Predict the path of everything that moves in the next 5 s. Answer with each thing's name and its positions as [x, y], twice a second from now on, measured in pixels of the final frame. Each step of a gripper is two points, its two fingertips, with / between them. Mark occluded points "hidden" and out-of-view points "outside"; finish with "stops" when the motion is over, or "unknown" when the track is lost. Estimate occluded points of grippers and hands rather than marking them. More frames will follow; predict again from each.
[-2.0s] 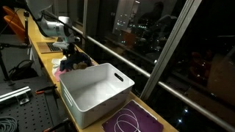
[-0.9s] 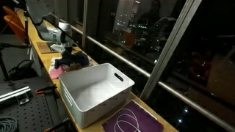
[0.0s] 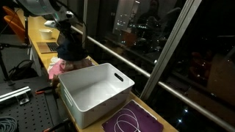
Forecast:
navy blue garment: [72, 51] [78, 35] [86, 24] [91, 32] [93, 55] [95, 62] [98, 64] [92, 94] stops
beige cloth: [76, 63] [83, 57] [91, 51] [94, 59] [95, 77] [97, 85] [100, 91] [101, 85] stops
gripper: [74, 43]/[74, 43] [82, 22]/[82, 22] outside [101, 6]/[101, 6] [99, 37]/[99, 37] [104, 38]/[104, 38] [106, 40]/[106, 40] [106, 46]/[101, 45] [92, 34]/[83, 34] [79, 36]/[70, 36] [75, 51]/[67, 50]

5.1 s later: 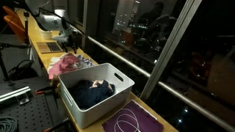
pink cloth: [64, 66] [63, 67] [63, 68] [63, 67] [69, 62] [76, 54] [80, 45] [84, 34] [92, 30] [93, 38] [91, 48]
white cloth: [66, 63] [66, 64] [66, 65] [68, 64] [77, 60] [88, 54] [95, 42] [104, 26] [109, 21] [109, 32] [107, 46]
purple patterned cloth: [84, 63] [84, 63] [84, 63] [84, 63] [87, 61] [92, 57] [101, 51] [114, 48] [123, 44] [119, 50] [112, 62]
gripper: [76, 53]/[68, 52] [76, 65]/[69, 63] [76, 67]/[71, 65] [75, 66]/[73, 65] [81, 56]/[80, 56] [90, 46]/[89, 46] [99, 33]/[98, 33] [113, 1]/[111, 2] outside [117, 14]/[115, 15] [112, 32]/[111, 32]

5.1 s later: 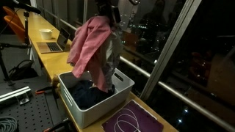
pink cloth: [90, 49] [92, 77] [93, 91] stops
white cloth: [107, 48] [103, 68] [101, 80] stops
purple patterned cloth: [111, 63] [115, 77] [116, 84] stops
brown plush animal: [62, 80] [62, 80] [62, 80] [62, 80] [62, 80] [62, 80] [62, 79] [62, 77] [63, 76] [67, 63] [76, 49]
gripper: [112, 33]/[110, 33] [113, 37]/[108, 37] [113, 32]/[102, 33] [91, 39]/[82, 39] [79, 54]/[71, 53] [76, 66]/[68, 65] [74, 76]/[66, 74] [71, 82]/[64, 80] [69, 79]/[66, 78] [71, 65]/[71, 65] [83, 48]/[83, 48]

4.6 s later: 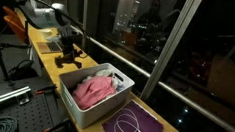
brown plush animal: [68, 60] [78, 46] [87, 51] [91, 58] [83, 81] [80, 91] stops
gripper: [73, 61]/[73, 61] [86, 47]/[86, 47] [96, 53]/[96, 53] [100, 51]/[96, 51] [102, 38]/[93, 39] [111, 32]/[101, 35] [113, 37]/[103, 40] [111, 47]/[101, 48] [111, 55]/[101, 56] [109, 64]/[99, 65] [109, 68]/[99, 69]

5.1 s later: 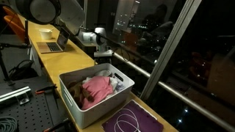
red and green plush toy: hidden hidden [102, 63] [102, 58] [102, 57] [102, 66] [101, 76] [99, 79] [99, 83] [98, 85] [98, 85]
gripper: [108, 69]/[99, 70] [107, 72]/[100, 73] [103, 67]/[101, 68] [100, 53]/[99, 53] [100, 51]/[98, 52] [98, 63]/[97, 63] [97, 76]/[93, 75] [97, 76]/[92, 75] [97, 72]/[87, 70] [91, 66]/[81, 65] [91, 66]/[81, 65]

